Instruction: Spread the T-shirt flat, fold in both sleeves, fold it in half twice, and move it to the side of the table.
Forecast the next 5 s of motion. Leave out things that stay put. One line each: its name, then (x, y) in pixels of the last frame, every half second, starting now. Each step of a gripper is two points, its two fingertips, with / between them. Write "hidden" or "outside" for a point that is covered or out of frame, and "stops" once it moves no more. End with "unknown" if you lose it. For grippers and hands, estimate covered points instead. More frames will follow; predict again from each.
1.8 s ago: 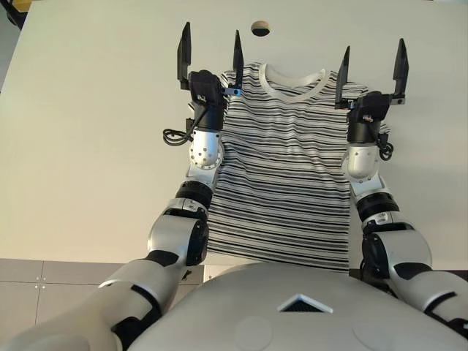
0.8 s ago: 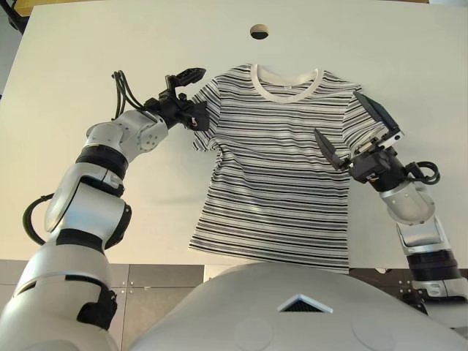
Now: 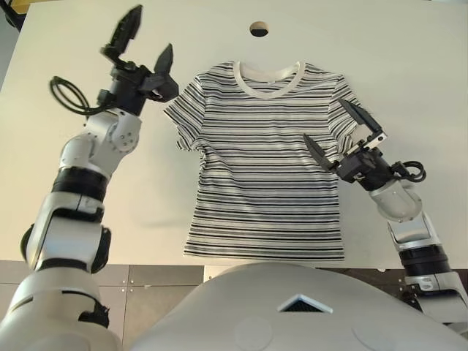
left gripper: (141, 5)/(171, 43) (148, 80)/(156, 110) (180, 88)/(175, 118) (180, 90)/(177, 112) (181, 91)/(179, 106) (189, 91)/(188, 99) (226, 85)/(225, 93) (243, 80)/(247, 98) (219, 54)/(227, 76) (202, 42)/(215, 63) (184, 29)/(203, 51)
right gripper: (303, 133)/(339, 99) (297, 136)/(330, 99) (296, 138)/(329, 102) (298, 138)/(332, 102) (299, 137)/(335, 102) (300, 137)/(338, 102) (311, 131)/(350, 97) (364, 98)/(406, 69) (393, 103)/(414, 73) (378, 110)/(389, 87) (363, 118)/(363, 100)

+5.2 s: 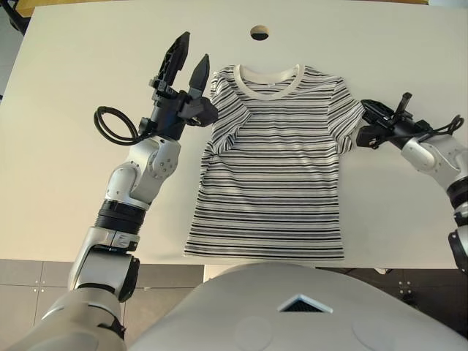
black and white striped T-shirt: (272, 163) (272, 163) (270, 163) (268, 165) (268, 167) (268, 167) (268, 167) (268, 166) (270, 164) (271, 134) (275, 116)
left gripper: (189, 31)/(208, 54) (194, 40)/(212, 62) (195, 45)/(213, 67) (198, 52)/(215, 72) (164, 121)/(175, 141) (189, 214)/(184, 232) (208, 228)/(203, 247) (207, 236)/(204, 240) (219, 226)/(216, 230) (214, 126)/(214, 131) (216, 78)/(218, 83)
right gripper: (361, 110)/(361, 101) (358, 103)/(358, 95) (339, 102)/(339, 91) (309, 111)/(312, 100) (337, 148)/(355, 121) (346, 230)/(343, 208) (333, 249)/(324, 227) (328, 249)/(322, 238) (322, 241)/(320, 236) (334, 145)/(335, 140) (336, 84)/(341, 76)

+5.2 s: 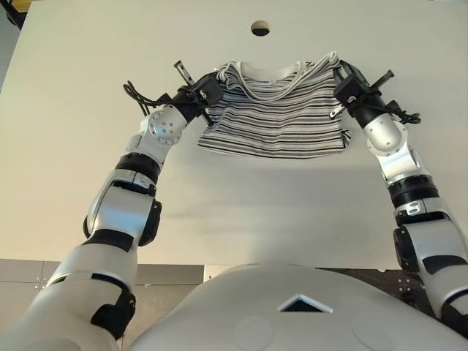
black and white striped T-shirt: (276, 112) (277, 113) (275, 117) (261, 139) (251, 161) (269, 155) (287, 149) stops
left gripper: (219, 72)/(222, 78) (171, 53)/(187, 62) (118, 29)/(150, 40) (92, 23)/(130, 31) (100, 37)/(135, 45) (130, 41)/(162, 57) (159, 46)/(188, 68) (203, 110)/(215, 134) (251, 190)/(242, 214) (254, 192)/(248, 211) (256, 188)/(251, 195)
right gripper: (334, 68)/(340, 60) (332, 106)/(339, 90) (324, 144)/(329, 123) (280, 182)/(276, 164) (246, 201)/(241, 181) (289, 143)/(300, 119) (332, 85)/(358, 57) (339, 124)/(353, 94) (337, 188)/(332, 156) (328, 192)/(321, 173) (323, 189)/(318, 182)

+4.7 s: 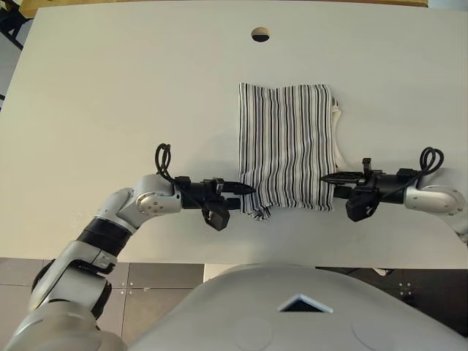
black and white striped T-shirt: (289, 148) (288, 148) (276, 170) (280, 137) (281, 124) (276, 117) (276, 112) (279, 107) (282, 101) (296, 94) (312, 87)
left gripper: (256, 190)/(250, 203) (256, 186)/(252, 190) (235, 207)/(231, 210) (242, 134)/(238, 140) (238, 95)/(239, 110) (213, 70)/(232, 102) (180, 68)/(220, 90) (166, 69)/(210, 79) (152, 70)/(199, 68) stops
right gripper: (327, 190)/(320, 178) (321, 189)/(317, 185) (312, 214)/(307, 210) (322, 135)/(322, 129) (322, 110)/(328, 94) (313, 103)/(334, 73) (319, 80)/(359, 58) (303, 79)/(339, 57) (287, 78)/(319, 56) (291, 78)/(324, 58) (301, 79)/(336, 60)

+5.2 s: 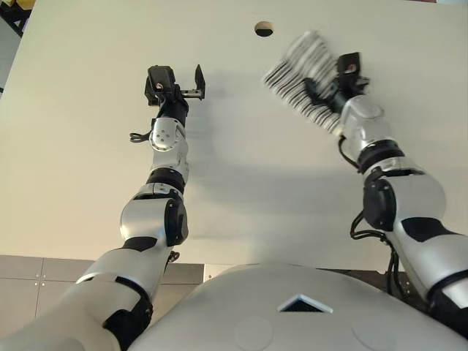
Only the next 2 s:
black and white striped T-shirt: (318, 84) (464, 124) (463, 128) stops
left gripper: (151, 69)/(199, 64) (143, 67)/(187, 65) (160, 26)/(214, 29) (175, 35)/(227, 39) (191, 43)/(241, 49)
right gripper: (305, 79)/(341, 61) (456, 137)/(467, 116) (361, 0)/(442, 0) (349, 23)/(418, 20) (336, 46)/(394, 40)

